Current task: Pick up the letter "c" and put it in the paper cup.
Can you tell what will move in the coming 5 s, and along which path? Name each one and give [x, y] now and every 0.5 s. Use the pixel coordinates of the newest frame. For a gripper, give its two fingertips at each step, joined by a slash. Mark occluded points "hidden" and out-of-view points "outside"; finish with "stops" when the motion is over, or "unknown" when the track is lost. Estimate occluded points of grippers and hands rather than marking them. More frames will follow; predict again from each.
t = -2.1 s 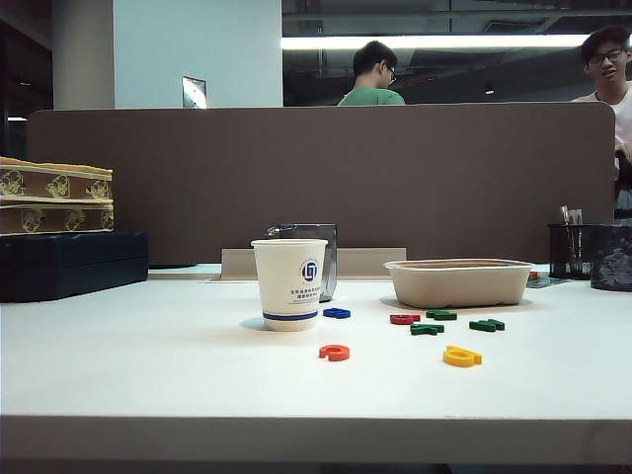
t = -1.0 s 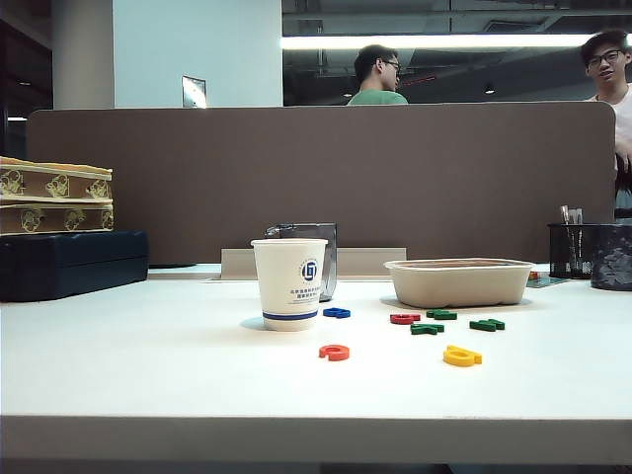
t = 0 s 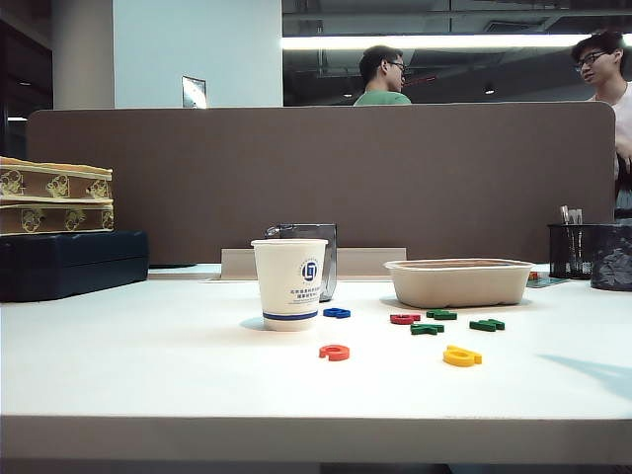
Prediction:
robot's left gripper: outside [58, 64]/[59, 63] [82, 126]/[84, 125] [129, 179]/[131, 178] [141, 209]/[148, 211] [134, 213]/[139, 223] [139, 218]/[148, 225] [177, 191]/[186, 194] [196, 214]/[206, 218] stops
robot's right gripper: outside [487, 91]/[488, 92] [436, 170]/[448, 178] [403, 181]/[422, 191] [365, 243]/[383, 248] [361, 264]/[377, 260] [341, 297]/[358, 293] [342, 322]/[359, 317] [340, 324]/[357, 319] [340, 352]/[358, 347] [339, 360]/[357, 354]

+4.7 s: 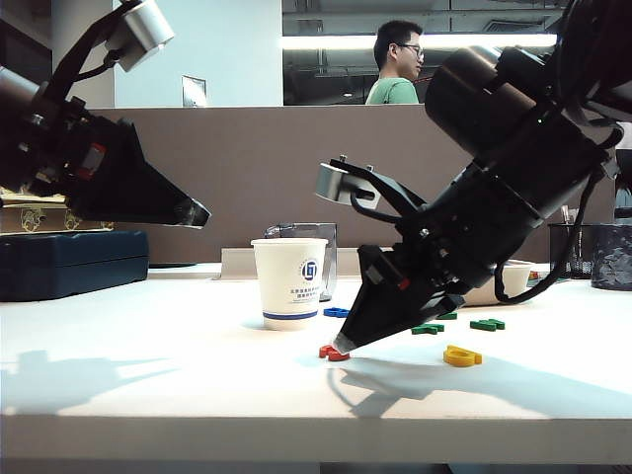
orange letter c: [334, 353] [334, 353] [334, 353] [334, 353] [336, 353] [336, 353] [333, 338] [323, 284] [308, 221] [295, 202] hidden
robot's right gripper: [338, 348]/[356, 342] [336, 359]/[354, 353] [327, 359]/[345, 352] [321, 360]/[339, 354] [325, 359]/[337, 355] [325, 358]/[336, 354] [323, 342]/[334, 339] [317, 298]/[328, 296] [297, 223]/[308, 222] [286, 197]/[297, 196] [280, 226]/[291, 225]

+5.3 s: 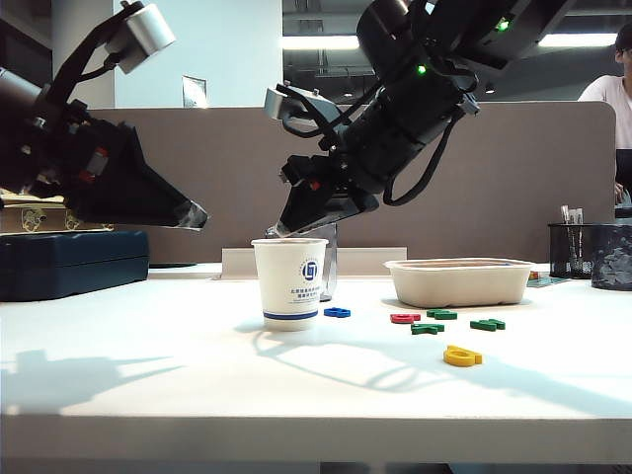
robot's left gripper: [194, 215]/[204, 220] [194, 214]/[205, 219] [186, 126]/[199, 130] [137, 92]/[151, 95] [84, 59]/[97, 61] [17, 60]/[29, 61] outside outside outside outside outside
robot's right gripper: [279, 234]/[295, 232] [279, 233]/[296, 231] [298, 171]/[315, 170] [323, 94]/[340, 95] [362, 100]/[364, 100] [405, 38]/[406, 38] outside outside outside outside outside

